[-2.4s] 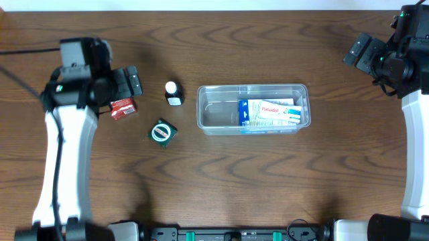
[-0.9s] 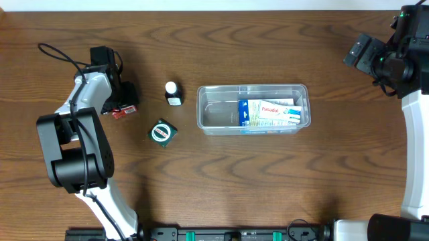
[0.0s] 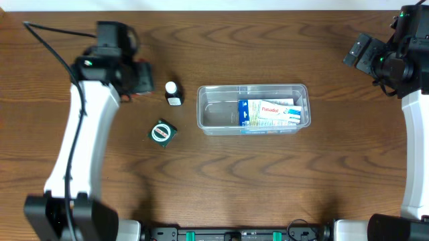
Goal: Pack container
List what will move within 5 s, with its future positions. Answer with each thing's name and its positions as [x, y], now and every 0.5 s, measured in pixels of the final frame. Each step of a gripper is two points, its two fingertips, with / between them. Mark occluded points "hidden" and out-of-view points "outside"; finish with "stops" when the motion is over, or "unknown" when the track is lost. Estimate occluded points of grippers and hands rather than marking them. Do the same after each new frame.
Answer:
red Panadol box: [137, 79] hidden [226, 111] [227, 113] [228, 115] stops
robot's left gripper: [127, 83]/[150, 81] [197, 100]/[220, 103] [211, 104]/[232, 106] [220, 105]/[240, 107] [224, 115]/[243, 117] [221, 114]/[240, 116] [220, 117]/[238, 119] [218, 119]/[238, 121] [217, 117]/[241, 120] [217, 104]/[246, 110] [150, 106]/[187, 106]

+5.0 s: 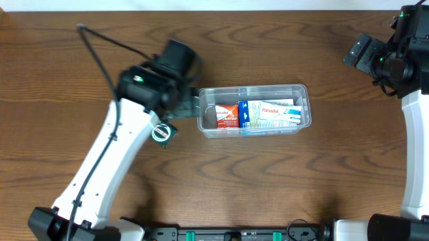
robot's left gripper: [150, 106]/[187, 106] [136, 123]/[168, 132] [150, 117]/[176, 133] [153, 126]/[177, 142] [152, 134]/[175, 147] [154, 132]/[176, 138] [155, 137]/[173, 141] [156, 133]/[174, 136] [153, 143]/[171, 146] [161, 117]/[181, 119] [189, 100]/[209, 103]

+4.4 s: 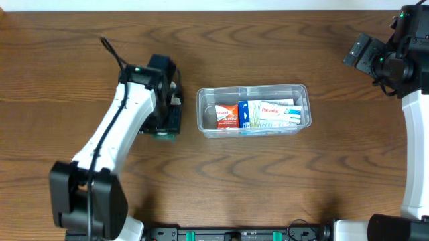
green box with round white logo: [164, 129] hidden hidden hidden [221, 94] [231, 110] [231, 112] stops
robot's left gripper: [154, 128]/[174, 131] [181, 101]/[203, 104] [207, 90]/[227, 93] [215, 57]/[236, 61] [211, 93]/[230, 97] [224, 111]/[242, 116] [222, 112]/[240, 114] [218, 118]/[235, 119] [215, 117]/[241, 119] [211, 102]/[245, 108] [151, 60]/[188, 61]

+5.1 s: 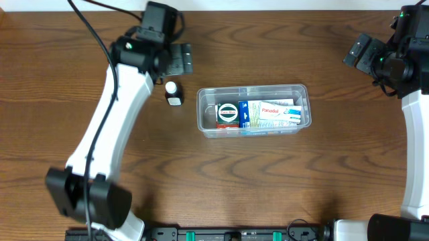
robot's left gripper: [144, 63]/[179, 62] [150, 82]/[182, 82] [156, 87]/[182, 86] [162, 92]/[177, 91] [167, 89]/[175, 89] [166, 89]/[175, 89] [196, 95]/[203, 101] [194, 105]/[200, 113] [198, 104]/[202, 112] [203, 102]/[206, 110] [203, 109]/[206, 117]

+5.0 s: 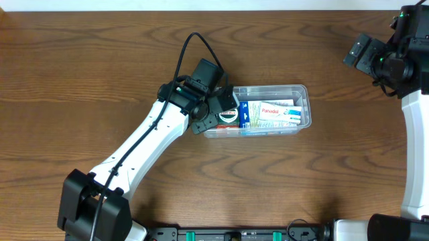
robot's left gripper: [203, 109]/[206, 117] [203, 113]/[205, 121] [205, 111]/[208, 121] [204, 106]/[209, 126] [206, 95]/[212, 122] [177, 67]/[200, 99] [103, 118]/[152, 139] [83, 137]/[135, 153] [55, 179]/[110, 179] [85, 136]/[133, 137] [102, 125]/[145, 127]

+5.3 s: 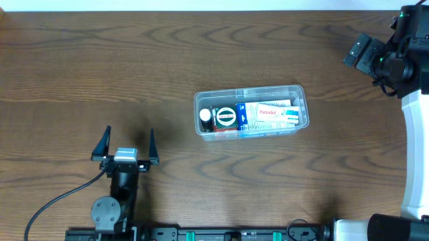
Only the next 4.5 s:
robot's left gripper: [109, 127]/[149, 129] [118, 133]/[154, 137] [115, 135]/[151, 137] stops
robot's right gripper: [352, 55]/[386, 74] [352, 55]/[386, 74] [352, 55]/[386, 74] [352, 55]/[386, 74] [353, 55]/[387, 74] [360, 53]/[398, 73] [347, 96]/[382, 107] [314, 130]/[345, 131] [308, 136]/[338, 137] [311, 136]/[341, 137]

